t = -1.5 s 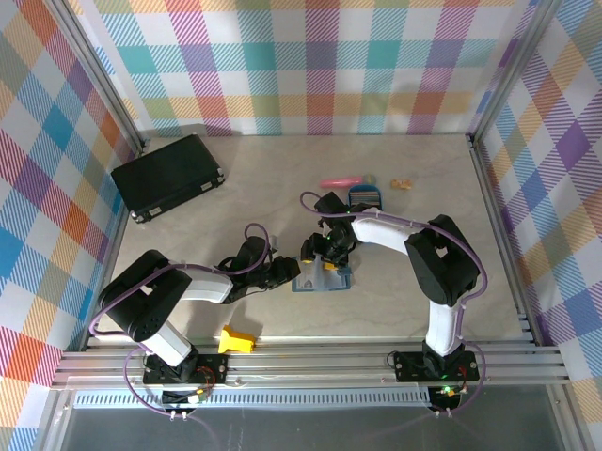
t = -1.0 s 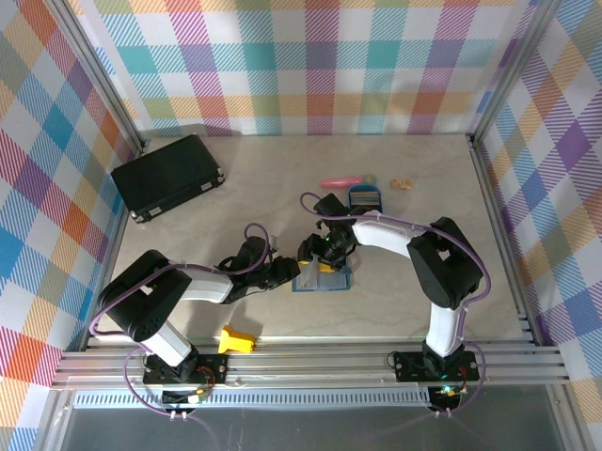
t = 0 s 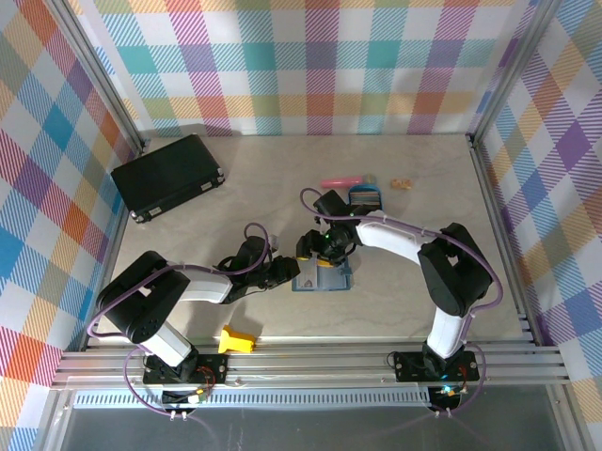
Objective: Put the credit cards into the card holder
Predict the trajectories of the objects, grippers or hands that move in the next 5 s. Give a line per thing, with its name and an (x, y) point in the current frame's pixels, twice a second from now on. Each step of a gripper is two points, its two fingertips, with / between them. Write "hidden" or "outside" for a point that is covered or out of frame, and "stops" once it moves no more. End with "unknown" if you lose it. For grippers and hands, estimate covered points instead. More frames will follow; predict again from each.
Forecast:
robot's left gripper: (294, 271)/(300, 269) (294, 271)/(300, 269) (294, 271)/(300, 269) (294, 271)/(300, 269) (292, 269)/(298, 266) (284, 271)/(290, 269) (284, 270)/(290, 267) (282, 265)/(289, 263) (293, 249)/(303, 253) (300, 240)/(315, 257) (301, 235)/(314, 255)
robot's right gripper: (301, 258)/(319, 262) (323, 254)/(344, 255) (322, 258)/(343, 260) (314, 260)/(333, 263) (293, 258)/(309, 262) (286, 258)/(302, 262) (285, 255)/(300, 260) (341, 213)/(358, 214) (356, 220)/(376, 206) (375, 209)/(391, 192) (375, 210)/(383, 187)

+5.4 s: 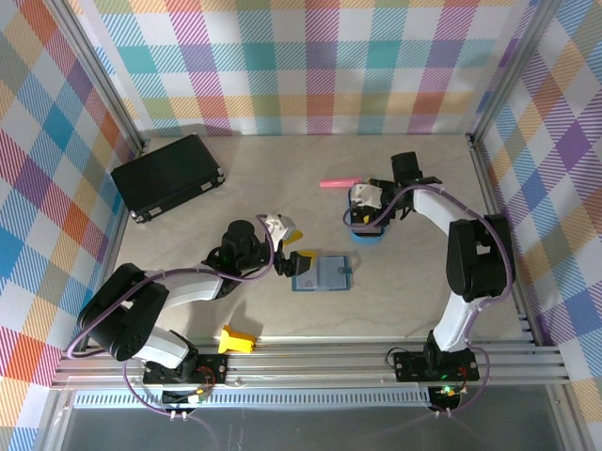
robot's right gripper: (368, 219)/(368, 195) (364, 218)/(363, 195) (365, 215)/(364, 194) (366, 207)/(365, 193) (365, 202)/(365, 188) (365, 204)/(366, 189) (366, 214)/(366, 192) (366, 218)/(366, 200) (366, 211)/(366, 198) (367, 202)/(367, 196) (368, 201)/(368, 200)

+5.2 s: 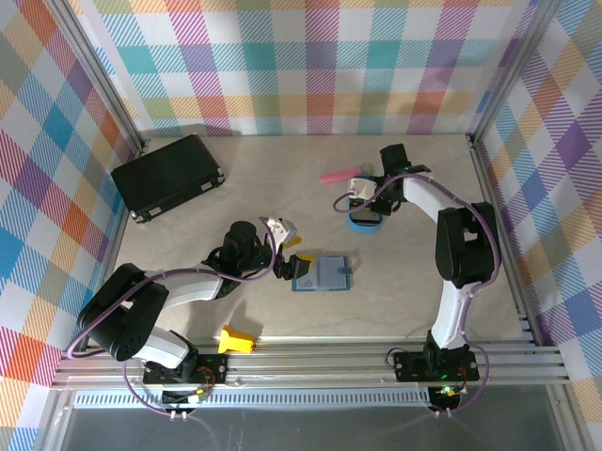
black credit card: hidden (364, 196) (371, 174) (353, 187) (336, 191) (325, 186) (323, 187) (322, 187) (322, 192) (335, 241) (329, 263)
robot's left gripper: (300, 239)/(313, 258) (300, 238)/(312, 257) (287, 225)/(303, 232) (287, 217)/(295, 208) (294, 201)/(302, 190) (306, 199)/(312, 190) (313, 195)/(313, 195) (313, 196)/(313, 196) (306, 207)/(315, 195) (271, 253)/(284, 240) (276, 263)/(292, 247)
robot's right gripper: (369, 203)/(369, 203) (372, 202)/(372, 202) (378, 174)/(378, 174) (359, 195)/(359, 195) (339, 193)/(339, 193) (332, 187)/(332, 187) (331, 181)/(332, 189) (334, 184)/(334, 189) (331, 188)/(331, 188) (342, 237)/(342, 237) (337, 259)/(337, 259)

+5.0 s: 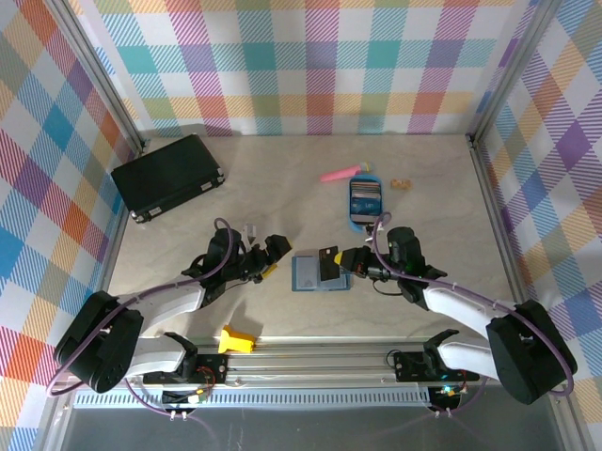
black credit card: (329, 263) (330, 267) (330, 272) (329, 268) (329, 268) (328, 269) (327, 271) (326, 271) (325, 271) (321, 272) (320, 273)
robot's left gripper: (275, 263)/(292, 247) (281, 274)/(298, 259) (289, 269)/(304, 257) (296, 268)/(310, 256) (296, 269)/(311, 258) stops
robot's right gripper: (337, 259)/(337, 259) (339, 263)/(339, 263) (337, 267)/(337, 267) (336, 264)/(336, 264) (336, 263)/(336, 263) (335, 264)/(335, 264) (335, 267)/(335, 267) (333, 267)/(333, 267) (331, 267)/(331, 267) (328, 268)/(328, 268) (324, 268)/(325, 268)

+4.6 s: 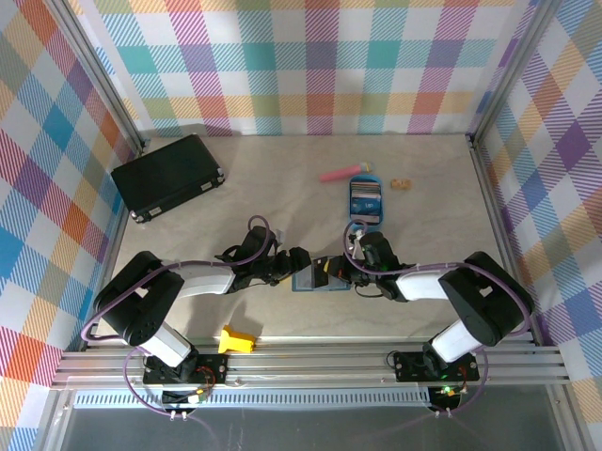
robot's right gripper: (327, 268)/(327, 268) (323, 268)/(326, 269) (326, 256)/(335, 259) (326, 260)/(339, 262) (320, 269)/(334, 270) (318, 269)/(331, 270) (317, 271)/(329, 272) (316, 272)/(327, 272) (320, 273)/(331, 274) (312, 280)/(322, 281) (313, 278)/(322, 280)

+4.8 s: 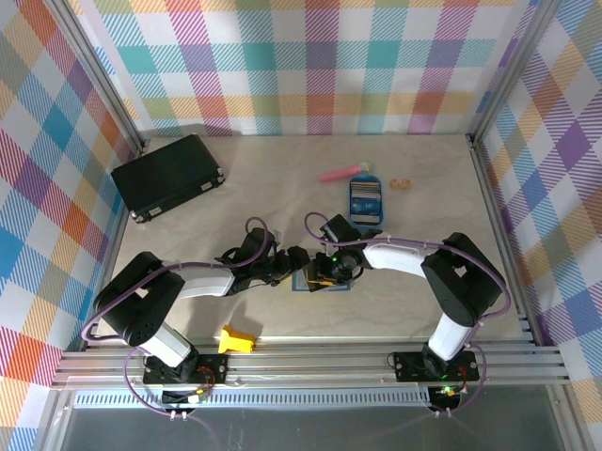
robot's right gripper: (312, 280)/(322, 281) (313, 275)/(321, 278) (313, 273)/(321, 276) (312, 273)/(320, 277) (318, 272)/(326, 276) (313, 272)/(320, 276) (311, 275)/(320, 279) (316, 269)/(328, 270) (316, 271)/(328, 271) stops

